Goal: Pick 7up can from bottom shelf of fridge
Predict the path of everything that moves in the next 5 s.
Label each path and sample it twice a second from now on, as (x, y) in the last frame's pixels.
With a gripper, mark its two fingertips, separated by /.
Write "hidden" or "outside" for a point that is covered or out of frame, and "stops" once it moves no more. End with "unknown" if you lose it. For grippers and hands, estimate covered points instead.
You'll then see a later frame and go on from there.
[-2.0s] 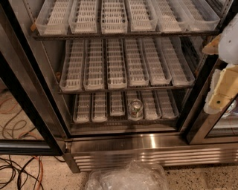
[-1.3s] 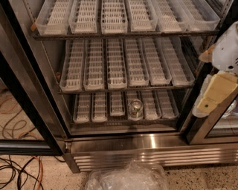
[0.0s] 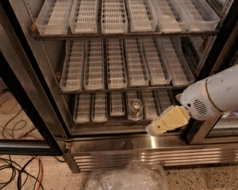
yellow two-finger gripper: (149, 131)/(177, 97) (141, 131)/(174, 103) (122, 143)/(161, 125) (108, 153)/(149, 141) (108, 151)/(148, 141) (110, 141)/(149, 133) (116, 128)/(153, 125) (126, 123)/(158, 124) (129, 121)/(161, 125) (124, 116)/(156, 121) (121, 115)/(155, 122)

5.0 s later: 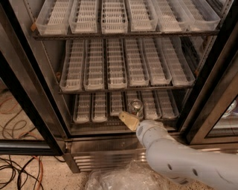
yellow two-finger gripper: (121, 115)/(155, 122) (106, 122)/(145, 129) (98, 125)/(136, 132) (107, 120)/(141, 130) (116, 115)/(147, 127) (117, 114)/(147, 126) (118, 114)/(148, 125) (116, 117)/(148, 126) (116, 119)/(148, 127) (116, 119)/(148, 127) (118, 118)/(149, 125)

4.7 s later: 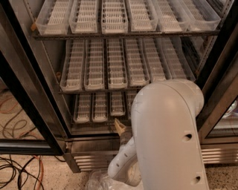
yellow two-finger gripper: (116, 119)/(148, 127) (118, 117)/(150, 124) (120, 114)/(151, 121) (122, 112)/(152, 119) (122, 112)/(152, 119) (123, 112)/(153, 119) (122, 112)/(153, 119) (122, 112)/(153, 119) (122, 113)/(152, 120) (121, 115)/(152, 121) (120, 116)/(151, 122)

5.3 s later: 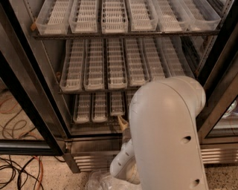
7up can: hidden hidden hidden hidden hidden hidden hidden hidden (139, 106) (140, 111) (143, 117)
yellow two-finger gripper: (119, 116)/(151, 122) (120, 114)/(151, 119) (120, 110)/(151, 114) (121, 106)/(151, 109) (123, 102)/(150, 104) (126, 102)/(147, 103) (128, 102)/(144, 102) (130, 101)/(147, 102) (131, 101)/(149, 102) (131, 105)/(149, 104) (133, 112)/(153, 109)

